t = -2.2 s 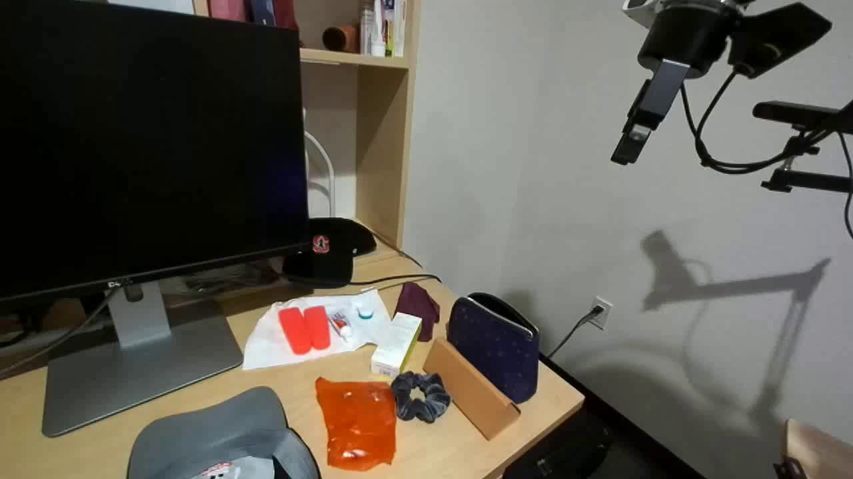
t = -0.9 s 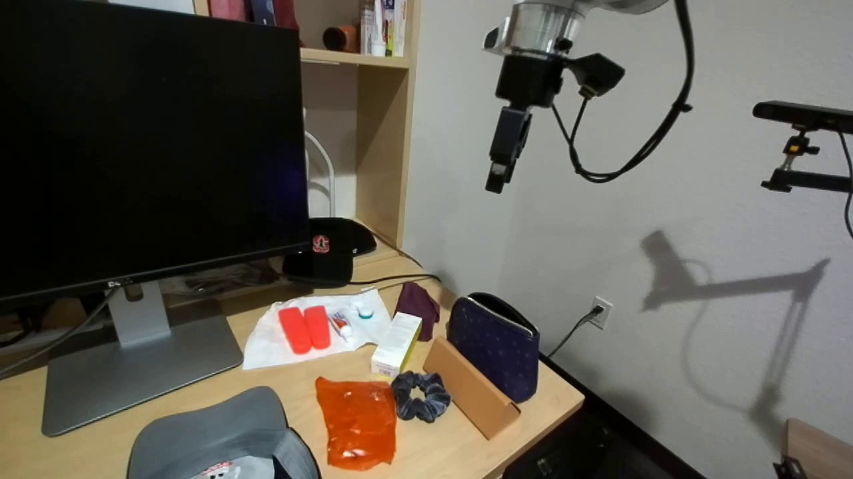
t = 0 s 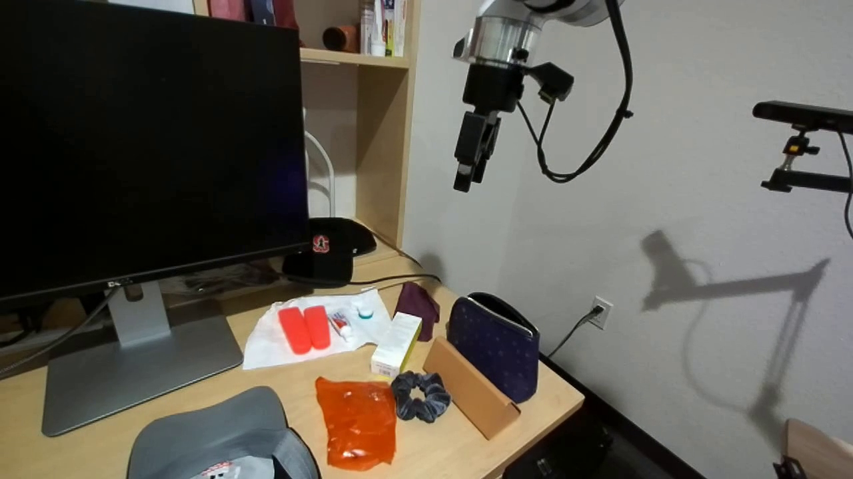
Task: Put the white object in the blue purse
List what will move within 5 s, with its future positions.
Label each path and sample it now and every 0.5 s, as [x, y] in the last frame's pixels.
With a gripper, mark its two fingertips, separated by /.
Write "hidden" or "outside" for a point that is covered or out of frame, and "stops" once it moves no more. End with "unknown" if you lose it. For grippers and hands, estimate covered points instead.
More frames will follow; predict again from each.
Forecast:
gripper: [475, 182]/[462, 190] [445, 207]/[418, 213] [423, 241]/[394, 248] [421, 244]/[392, 250] [416, 267]/[387, 277] [410, 281]/[383, 296] [401, 294]/[375, 310] [393, 289]/[367, 305] [385, 286]/[359, 302] [386, 296]/[361, 314] [382, 300]/[358, 319]

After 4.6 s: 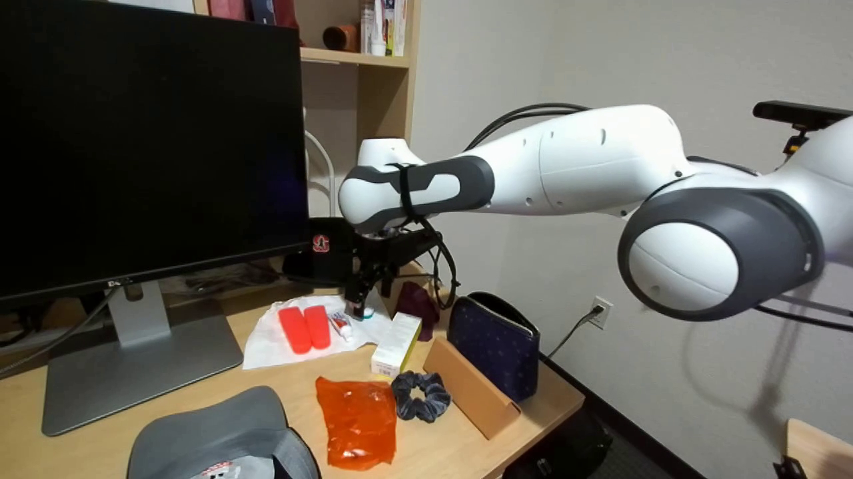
small white and teal container: [363, 307] [363, 308] [364, 308] [365, 306] [366, 306] [367, 306] [367, 306] [365, 306] [363, 295] [370, 276] [379, 261]
black cable: [375, 281] [375, 281] [375, 281] [375, 281] [375, 281] [375, 281] [375, 281] [375, 281] [374, 278] [372, 268] [370, 256]
gripper: [386, 297]/[360, 315] [381, 300]/[356, 320] [375, 307]/[360, 320] [373, 308]/[364, 316] [377, 304]/[363, 316] [380, 297]/[356, 318] [377, 300]/[357, 316] [371, 305]/[362, 313] [371, 302]/[362, 309] [379, 276]/[370, 283] [390, 262]/[383, 268]

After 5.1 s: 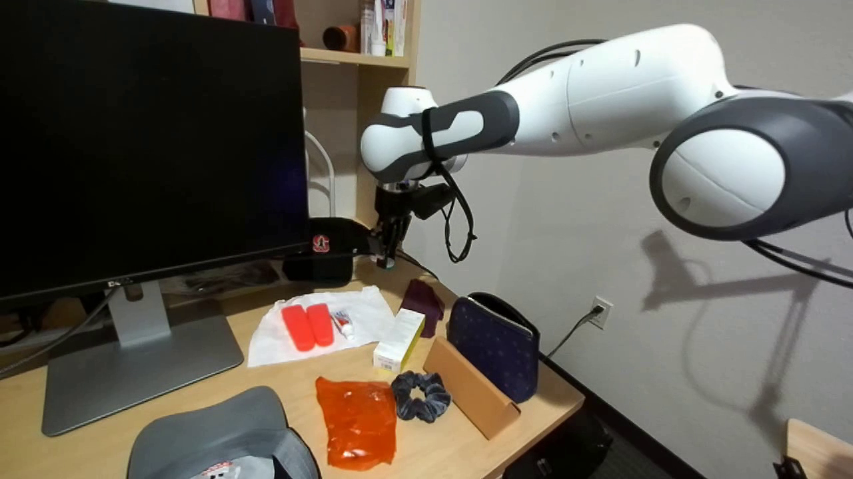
small white and teal container: [381, 257] [382, 258] [391, 252] [414, 256] [437, 285] [454, 295] [465, 298] [472, 300] [476, 301] [476, 302] [456, 322]
blue purse: [494, 346] [494, 346] [494, 346] [494, 346] [494, 346] [505, 353] [512, 358] stops
black cable: [369, 253] [369, 253] [369, 249] [375, 251] [379, 277] [381, 287] stops
gripper: [390, 261]/[383, 266] [392, 262]/[384, 268] [397, 257]/[390, 263] [422, 258]/[416, 265] [444, 291]/[439, 299] [466, 302]/[462, 311] [468, 282]/[463, 291] [481, 293]/[477, 303] [488, 302]/[484, 313] [490, 298]/[484, 311] [494, 287]/[482, 313]

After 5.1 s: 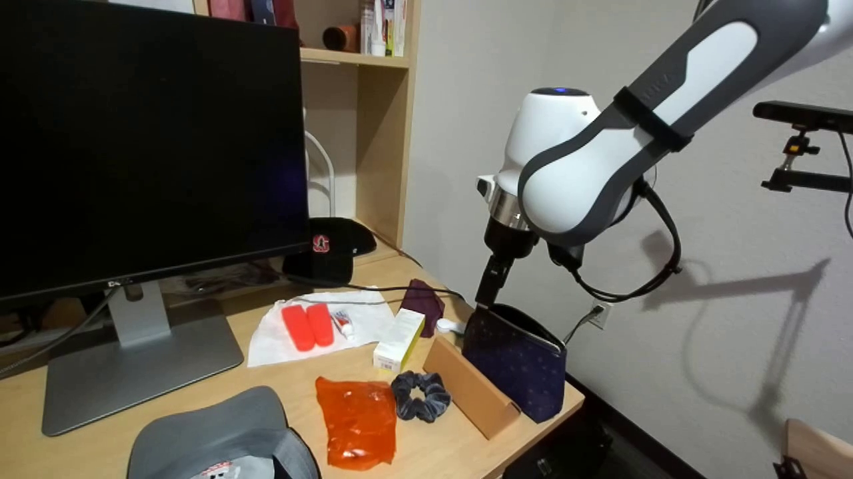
maroon cloth: [421, 305] [421, 305] [421, 305] [421, 305] [421, 305] [421, 303] [421, 301] [423, 300] [434, 304] stops
white and yellow box: [399, 341] [399, 341] [399, 341] [399, 341] [399, 341] [400, 339] [401, 337] [404, 336] [411, 340] [417, 341] [421, 339]
gripper: [495, 284]/[481, 313] [492, 280]/[477, 309] [468, 270]/[449, 295] [460, 282]/[440, 303] [451, 305]/[432, 327] [450, 308]/[431, 328] [447, 310]/[437, 321] [452, 305]/[435, 323] [467, 308]/[447, 328] [468, 316]/[456, 330] [457, 322]/[454, 326]

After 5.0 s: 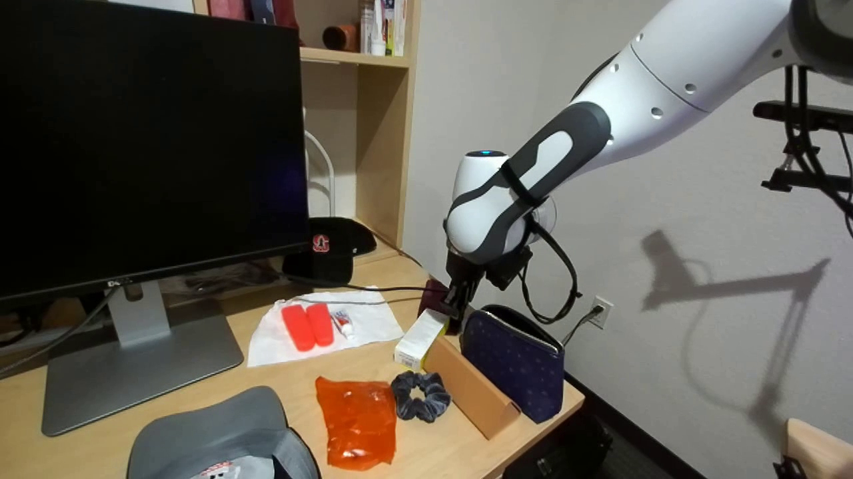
maroon cloth: [439, 303] [423, 303] [421, 291] [420, 279] [430, 273] [448, 273] [467, 274] [476, 288] [483, 307] [489, 326] [501, 334]
gripper: [457, 322]/[454, 326] [437, 315]/[437, 315] [425, 282]/[425, 283] [424, 263]/[423, 263] [441, 249]/[441, 249] [478, 251]/[478, 251] [487, 255]/[487, 255] [482, 271]/[482, 271] [494, 300]/[493, 300] [511, 310]/[510, 310] [540, 326]/[539, 326]

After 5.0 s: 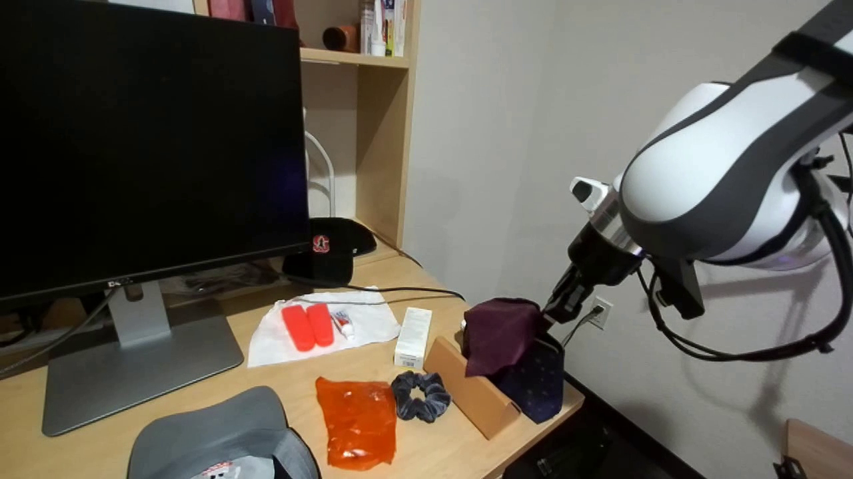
maroon cloth: [501, 334] [505, 335] [496, 335] [482, 342] [471, 341] [468, 342] [469, 341] [470, 340] stops
gripper: [540, 326]/[539, 326] [548, 342]/[547, 342] [527, 342]/[527, 343] [517, 346]/[516, 348] [512, 329]/[503, 347] [501, 316]/[486, 343] [486, 316]/[479, 327] [477, 315]/[476, 315] [472, 306]/[472, 306] [474, 293]/[474, 294] [483, 294]/[483, 294]

